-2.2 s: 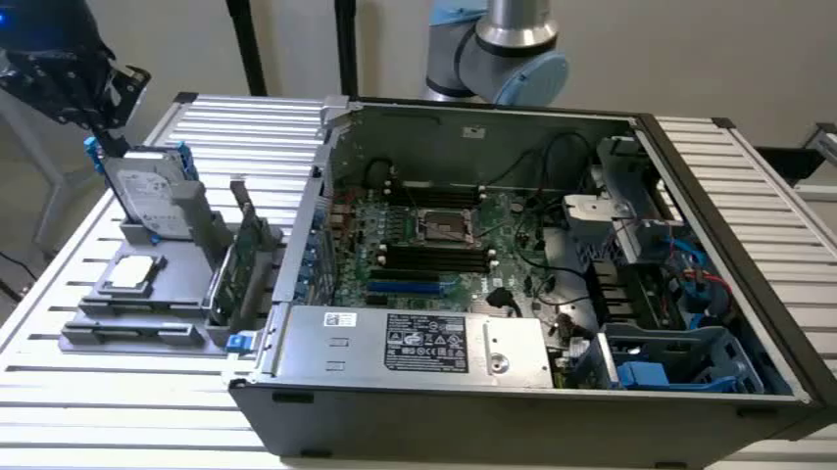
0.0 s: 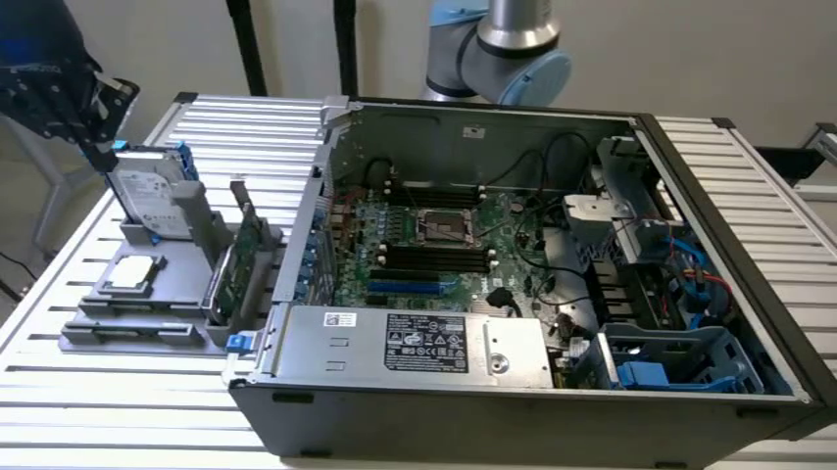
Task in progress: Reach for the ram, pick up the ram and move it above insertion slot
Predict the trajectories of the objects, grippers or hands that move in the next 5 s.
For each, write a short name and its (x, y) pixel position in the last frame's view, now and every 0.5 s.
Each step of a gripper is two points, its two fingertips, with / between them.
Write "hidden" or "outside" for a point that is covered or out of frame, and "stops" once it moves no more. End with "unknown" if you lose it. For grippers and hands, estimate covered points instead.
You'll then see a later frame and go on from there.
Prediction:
black robot gripper: (105, 172)/(112, 168) (92, 187)/(100, 182) (80, 202)/(89, 197) (72, 220)/(81, 215) (67, 232)/(76, 227) (68, 233)/(77, 229) stops

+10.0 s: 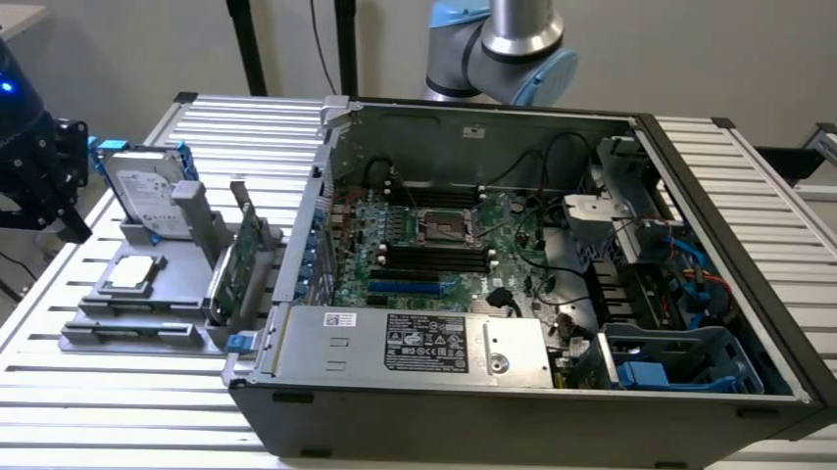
black robot gripper: (80, 243)/(85, 238) (81, 244)/(86, 238) (81, 245)/(86, 239) (80, 247)/(87, 239) (74, 257)/(89, 235) (74, 267)/(89, 243) (75, 279)/(91, 254) (80, 287)/(95, 260) (86, 292)/(100, 266) (92, 298)/(105, 272) (98, 303)/(110, 277)

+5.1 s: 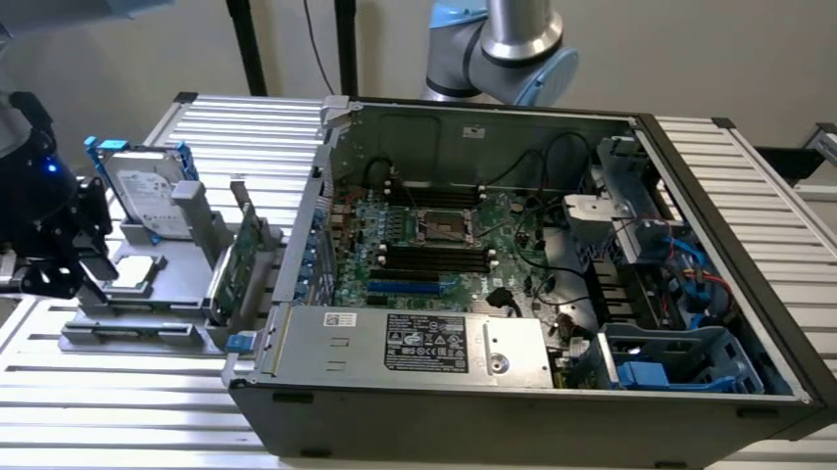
black robot gripper: (99, 304)/(111, 278) (106, 310)/(116, 284) (110, 314)/(120, 289) (114, 317)/(123, 293) (117, 321)/(126, 297) (121, 325)/(130, 301) (125, 329)/(134, 305) (129, 333)/(138, 309) (133, 337)/(143, 313) stops

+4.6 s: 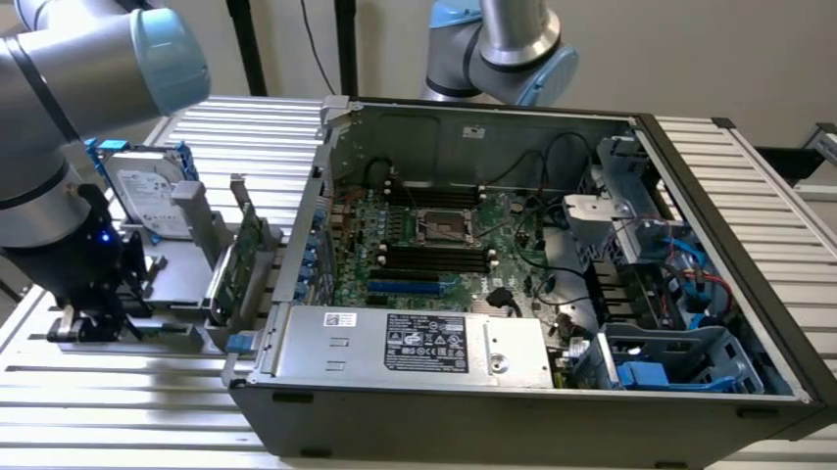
green RAM stick: (128, 332) (128, 332) (128, 331) (128, 330) (128, 330) (128, 330) (128, 330) (126, 328) (123, 325) (119, 321) (111, 311)
black robot gripper: (135, 339)/(144, 315) (137, 340)/(146, 316) (140, 338)/(146, 321) (144, 334)/(146, 328) (144, 334)/(146, 328) (144, 334)/(146, 328) (143, 334)/(146, 327) (142, 332)/(145, 326) (139, 328)/(142, 322) (134, 323)/(137, 317) (127, 314)/(129, 307)

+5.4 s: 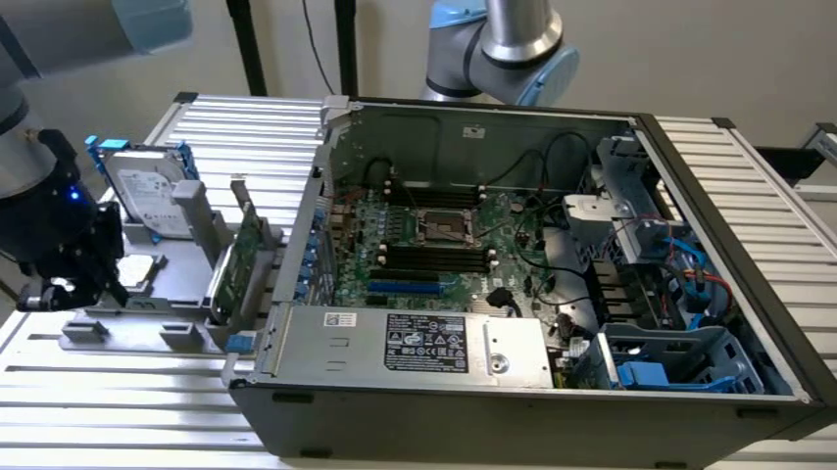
green RAM stick: (105, 303) (105, 291) (115, 278) (126, 264) (139, 248) (155, 236) (172, 223) (189, 211) (208, 201) (232, 199) (256, 197)
black robot gripper: (120, 305)/(123, 299) (118, 292)/(120, 286) (128, 279)/(131, 273) (140, 265)/(143, 258) (153, 249)/(156, 243) (171, 237)/(173, 231) (189, 225)/(191, 219) (207, 213)/(208, 207) (226, 203)/(227, 197) (251, 202)/(252, 195) (276, 201)/(277, 194)

